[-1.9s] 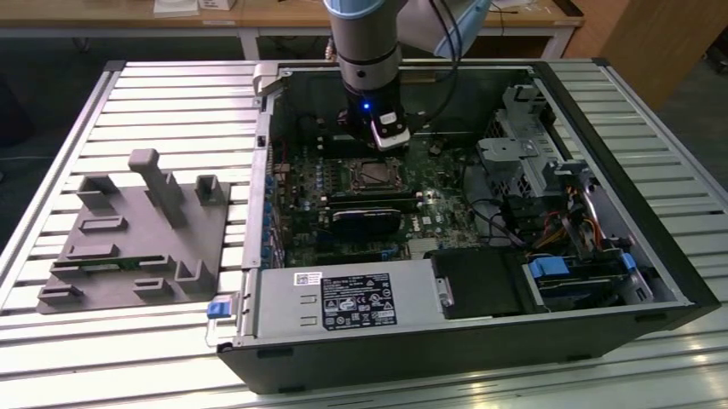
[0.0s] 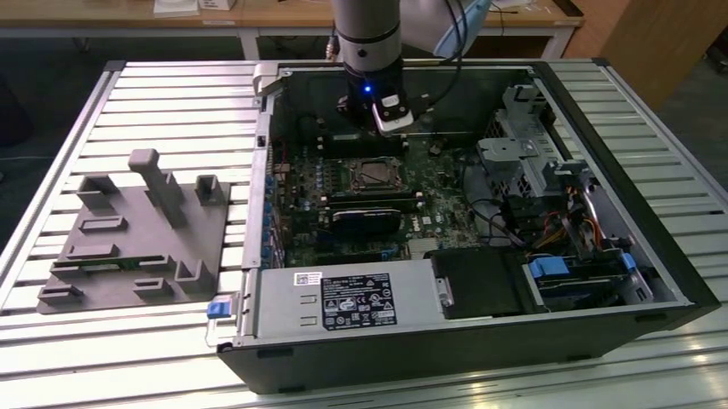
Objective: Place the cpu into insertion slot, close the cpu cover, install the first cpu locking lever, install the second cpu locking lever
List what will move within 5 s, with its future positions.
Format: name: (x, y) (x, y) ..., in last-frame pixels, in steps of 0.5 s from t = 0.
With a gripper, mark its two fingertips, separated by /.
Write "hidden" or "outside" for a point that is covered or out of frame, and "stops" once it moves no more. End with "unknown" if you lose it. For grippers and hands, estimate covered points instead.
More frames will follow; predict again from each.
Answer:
gripper: (383, 150)/(382, 149) (382, 151)/(382, 151) (383, 156)/(383, 156) (384, 160)/(383, 160) (384, 165)/(384, 165) (381, 169)/(380, 169) stops

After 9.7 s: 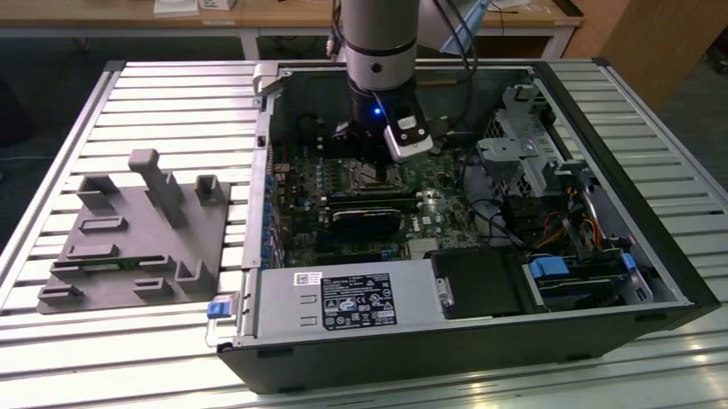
gripper: (383, 185)/(382, 184) (382, 186)/(381, 186) (377, 189)/(376, 189) (375, 193)/(375, 193) (374, 193)/(374, 193) (372, 192)/(372, 192) (370, 194)/(370, 194) (367, 194)/(366, 194) (364, 195)/(363, 195) (360, 196)/(359, 196) (358, 196)/(357, 196)

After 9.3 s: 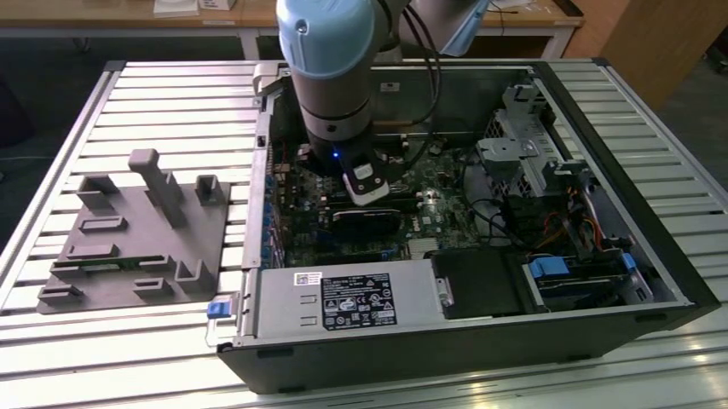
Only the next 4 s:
gripper: (349, 191)/(348, 191) (351, 194)/(351, 194) (356, 193)/(356, 193) (360, 189)/(360, 189) (367, 188)/(366, 188) (371, 184)/(370, 184) (374, 181)/(374, 181) stops

